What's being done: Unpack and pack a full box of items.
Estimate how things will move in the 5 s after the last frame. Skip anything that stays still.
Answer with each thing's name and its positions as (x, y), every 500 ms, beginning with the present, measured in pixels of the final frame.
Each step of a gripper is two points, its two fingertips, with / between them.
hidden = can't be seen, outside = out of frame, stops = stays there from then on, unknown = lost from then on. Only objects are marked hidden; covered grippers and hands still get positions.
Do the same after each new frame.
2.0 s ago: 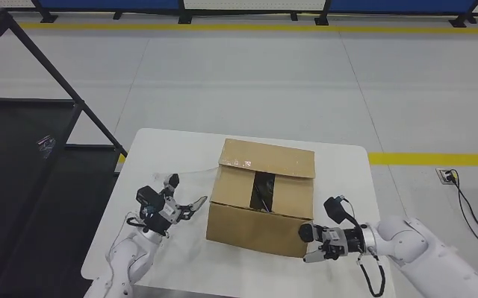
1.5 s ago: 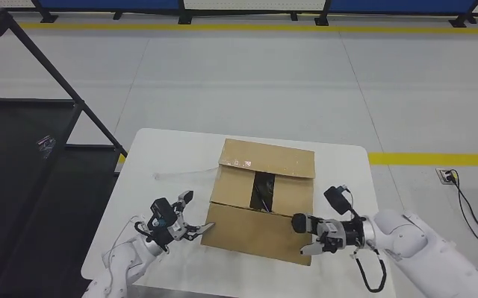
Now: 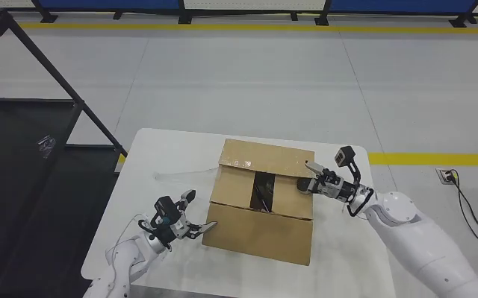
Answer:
brown cardboard box: (261, 198) (261, 195) (262, 190) (262, 193) (261, 195) (259, 194) (259, 192) (259, 192) (259, 192) (266, 190) (267, 190)
robot's left gripper: (190, 188)/(217, 224) (190, 188)/(217, 224) (190, 188)/(217, 224) (190, 188)/(217, 224) (190, 188)/(217, 224) (181, 184)/(211, 217) (162, 180)/(197, 200) (174, 177)/(208, 197) (183, 178)/(215, 201) (192, 182)/(223, 206) (176, 180)/(209, 202)
robot's right gripper: (308, 161)/(299, 182) (308, 130)/(301, 150) (303, 105)/(306, 127) (296, 113)/(306, 134) (289, 118)/(299, 140) (292, 113)/(297, 132) (273, 136)/(276, 149) (263, 149)/(270, 161) (248, 163)/(260, 176) (244, 167)/(256, 181) (246, 162)/(251, 177)

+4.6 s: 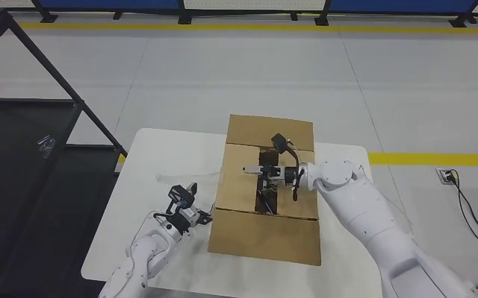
robot's left gripper: (193, 182)/(224, 207) (173, 180)/(207, 203) (149, 181)/(186, 199) (136, 183)/(174, 197) (152, 178)/(188, 192) (155, 170)/(190, 181) (145, 170)/(182, 177) (139, 170)/(176, 175) (137, 176)/(175, 180) (134, 184)/(171, 189) (125, 185)/(164, 190)
robot's right gripper: (244, 168)/(255, 182) (245, 161)/(249, 176) (224, 152)/(230, 162) (208, 151)/(219, 158) (204, 152)/(216, 159) (206, 154)/(217, 161) (204, 156)/(216, 164) (203, 157)/(215, 164) (197, 160)/(211, 167) (184, 167)/(202, 172) (177, 169)/(199, 174)

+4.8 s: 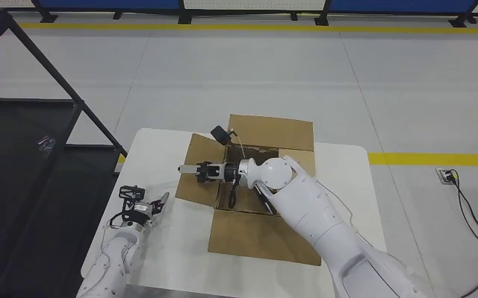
robot's left gripper: (132, 187)/(169, 194) (110, 185)/(153, 191) (105, 188)/(149, 194) (101, 180)/(145, 189) (130, 160)/(177, 184) (205, 153)/(242, 191) (223, 155)/(257, 193) (253, 164)/(283, 200) (267, 177)/(294, 197) (279, 187)/(301, 195) (283, 181)/(304, 189)
robot's right gripper: (180, 168)/(199, 173) (172, 173)/(198, 175) (170, 180)/(198, 181) (173, 173)/(196, 172) (216, 162)/(220, 156) (298, 184)/(290, 166) (311, 188)/(304, 170) (319, 187)/(313, 166) (357, 184)/(348, 168) (357, 185)/(349, 169) (353, 187)/(344, 170)

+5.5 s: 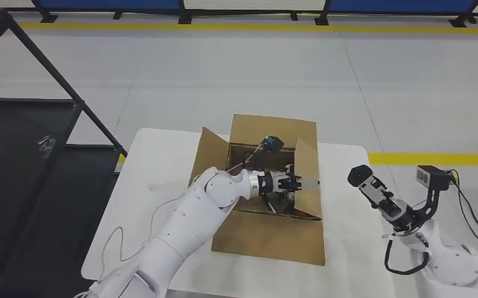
robot's left gripper: (297, 172)/(319, 183) (316, 168)/(341, 183) (328, 185)/(356, 205) (332, 189)/(363, 209) (325, 188)/(360, 206) (335, 173)/(366, 191) (307, 136)/(329, 152) (268, 122)/(286, 142) (210, 140)/(227, 166) (171, 157)/(183, 181) (171, 157)/(183, 181)
robot's right gripper: (365, 187)/(353, 169) (401, 194)/(383, 176) (431, 208)/(409, 190) (431, 208)/(409, 192) (425, 205)/(404, 190) (436, 194)/(416, 182) (379, 180)/(381, 167) (336, 173)/(350, 160) (276, 200)/(305, 167) (260, 208)/(287, 178) (270, 208)/(298, 180)

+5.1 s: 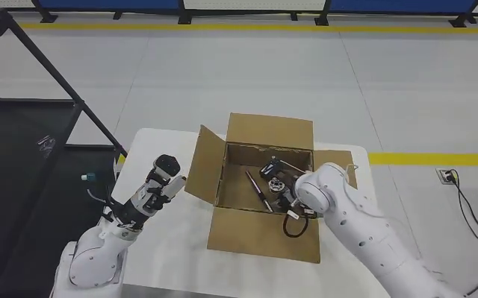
brown cardboard box: (268, 186) (268, 186) (268, 186) (268, 186) (260, 185) (254, 184) stops
small dark can with white top: (286, 200) (290, 195) (306, 185) (350, 180) (355, 180) (353, 180) (358, 187) (355, 195) (354, 197) (354, 197) hidden
round silver metal part: (276, 184) (276, 184) (275, 183) (275, 183) (267, 183) (262, 183) stops
pink and black pen: (259, 191) (259, 191) (259, 191) (259, 191) (252, 191) (247, 191) stops
robot's left gripper: (171, 157)/(183, 181) (171, 157)/(183, 181) (171, 157)/(183, 181) (171, 157)/(183, 181) (171, 157)/(183, 181) (171, 157)/(183, 181) (171, 157)/(183, 181) (171, 157)/(183, 181) (171, 157)/(183, 181) (171, 157)/(183, 181) (160, 159)/(173, 181)
robot's right gripper: (271, 208)/(298, 181) (280, 195)/(287, 189) (305, 168)/(315, 161) (366, 167)/(379, 163) (351, 180)/(363, 176) (349, 175)/(360, 172) (359, 183)/(369, 181) (352, 192)/(363, 191) (347, 195)/(366, 193) (350, 172)/(389, 168) (272, 179)/(310, 151)

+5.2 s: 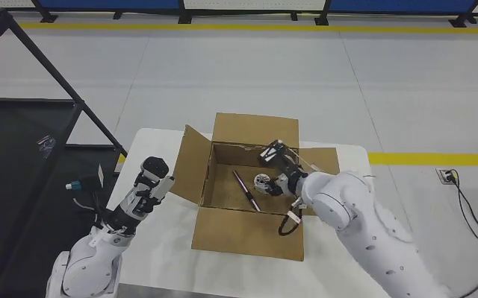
round silver metal part: (261, 183) (261, 183) (261, 181) (272, 178) (301, 174) (333, 193) (361, 220) (357, 222) (360, 219) (362, 216) (363, 215)
robot's right gripper: (254, 189)/(288, 160) (243, 190)/(275, 172) (249, 185)/(274, 173) (247, 176)/(259, 169) (268, 174)/(282, 165) (345, 193)/(362, 188) (354, 217)/(369, 216) (350, 221)/(365, 221) (346, 219)/(365, 219) (338, 203)/(380, 197) (351, 198)/(395, 197)

